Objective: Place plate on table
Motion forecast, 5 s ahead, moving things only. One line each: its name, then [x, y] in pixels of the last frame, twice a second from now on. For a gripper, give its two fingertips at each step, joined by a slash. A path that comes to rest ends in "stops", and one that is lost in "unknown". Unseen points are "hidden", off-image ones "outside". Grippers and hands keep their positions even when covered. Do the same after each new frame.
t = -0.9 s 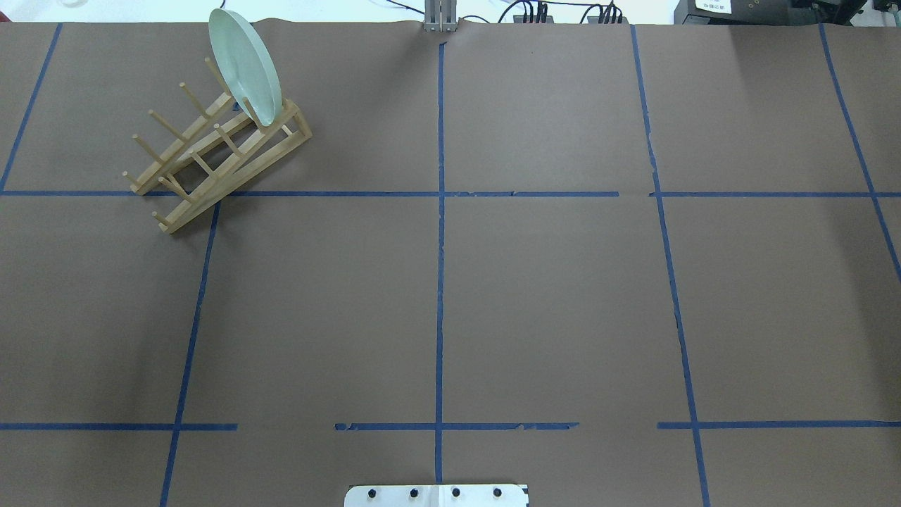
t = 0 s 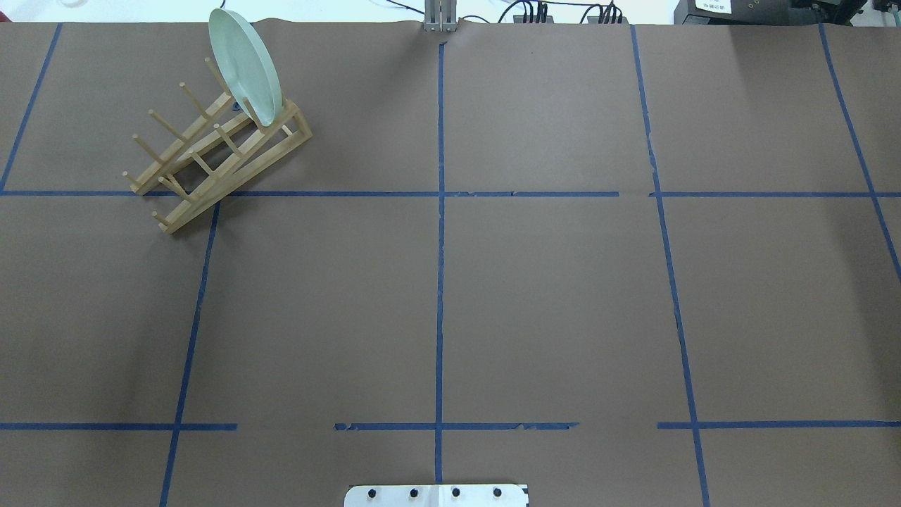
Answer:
pale green plate: [245, 66] [245, 66] [245, 66] [245, 66] [247, 66] [249, 65] [248, 42] [267, 69] [286, 139] [301, 220] [317, 301]
robot's left gripper: outside outside [87, 66]/[114, 24] [204, 33]/outside [232, 41]/outside [248, 22]/[253, 8] outside [292, 32]/[293, 30] [355, 197]/[357, 196] [365, 273]/[366, 273] [340, 222]/[371, 219]

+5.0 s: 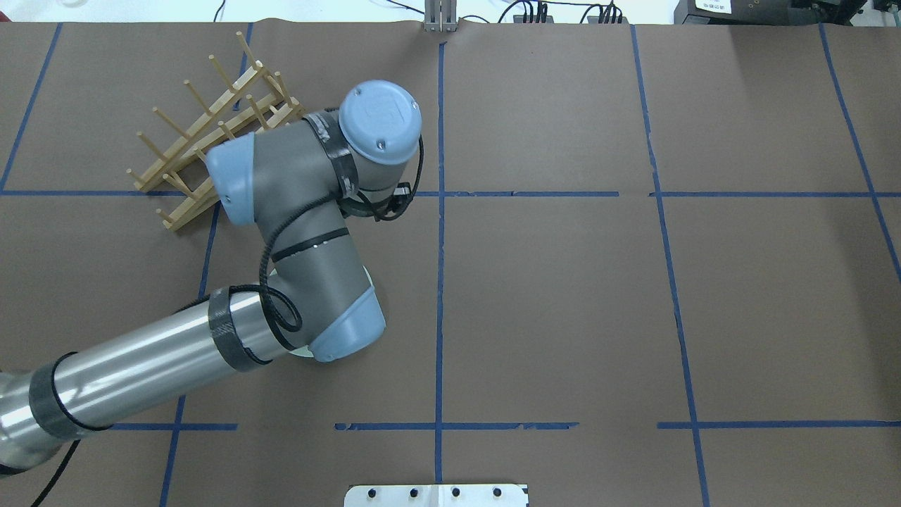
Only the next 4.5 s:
robot's left gripper: [340, 222]/[371, 219] [166, 78]/[233, 83] outside outside outside outside outside outside outside outside

